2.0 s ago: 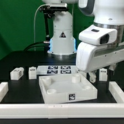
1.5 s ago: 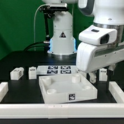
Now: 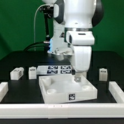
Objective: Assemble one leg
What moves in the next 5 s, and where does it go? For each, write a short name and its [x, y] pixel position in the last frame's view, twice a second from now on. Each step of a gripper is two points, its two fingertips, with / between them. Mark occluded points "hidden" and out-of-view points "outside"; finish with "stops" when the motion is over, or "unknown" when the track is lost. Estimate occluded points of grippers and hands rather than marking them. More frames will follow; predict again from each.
white square tabletop: [67, 88] [67, 88] [67, 88] [67, 88] [67, 89] [68, 89] [66, 90] [66, 90] [76, 93] [85, 95] [88, 96]
gripper: [77, 81]/[74, 75] [73, 81]/[69, 75] [64, 79]/[60, 73] [62, 83]/[58, 76] [61, 81]/[60, 78] [61, 80]/[60, 79] [61, 81]/[61, 80] [66, 82]/[66, 81] [74, 83]/[74, 82] [83, 86]/[83, 85] [84, 87]/[83, 84]

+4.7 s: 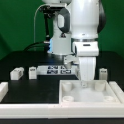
gripper: [84, 86]/[83, 85] [84, 88]/[82, 83] [85, 89]/[82, 83] [84, 76]/[83, 72] [82, 74]/[86, 69] [78, 71]/[94, 68] [89, 69]/[106, 69] [90, 69]/[107, 69] [91, 68]/[108, 68] [92, 70]/[109, 71] [95, 72]/[112, 73]

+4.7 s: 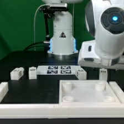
white table leg with tags: [103, 75] [103, 75] [103, 75] [102, 74] [102, 64] [104, 61] [106, 58] [108, 59] [112, 62] [113, 66] [114, 70]
gripper: [95, 70]/[113, 71] [93, 74]/[110, 75] [95, 74]/[110, 75] [99, 74]/[106, 74] [98, 66]/[106, 67] [99, 57]/[107, 57] [101, 57]/[110, 57] [105, 55]/[114, 55] [106, 57]/[115, 56] [105, 59]/[114, 58] [109, 67]/[118, 66]

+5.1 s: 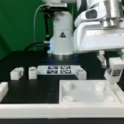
white square tabletop: [88, 96] [88, 96] [88, 96] [87, 94] stops
white table leg with tags: [114, 71] [114, 75] [113, 79] [111, 83] [109, 85] [109, 86] stops
gripper: [108, 67]/[118, 66] [108, 69]/[118, 68] [107, 73]/[117, 72] [105, 77]/[115, 76] [104, 80]/[113, 80] [100, 82]/[115, 81] [97, 83]/[118, 81] [98, 79]/[120, 77] [98, 81]/[120, 78] [98, 82]/[117, 78] [102, 81]/[112, 79]

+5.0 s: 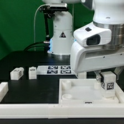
white square tabletop: [87, 93] [87, 93] [90, 93] [90, 92] [90, 92] [90, 92] [90, 92] [90, 92] [90, 92] [90, 93] [90, 93]
white table leg with tags: [108, 85] [109, 86] [112, 85] [112, 85] [112, 85] [112, 85] [112, 85] [112, 85] stops
gripper: [102, 81]/[112, 79] [103, 80]/[114, 81] [110, 78]/[118, 82] [107, 77]/outside [102, 80]/outside [103, 82]/[123, 79] [108, 81]/[117, 80] [108, 80]/[119, 81] [109, 80]/[118, 84] [104, 79]/[123, 85] [100, 82]/[123, 82]

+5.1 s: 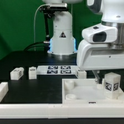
gripper: [101, 83]/[123, 82] [103, 84]/[122, 80] [108, 83]/[116, 81] [108, 82]/[119, 82] [110, 81]/[120, 84] [106, 80]/outside [101, 83]/outside [102, 85]/[121, 82] [107, 84]/[116, 83] [108, 82]/[119, 84] [110, 82]/[118, 86]

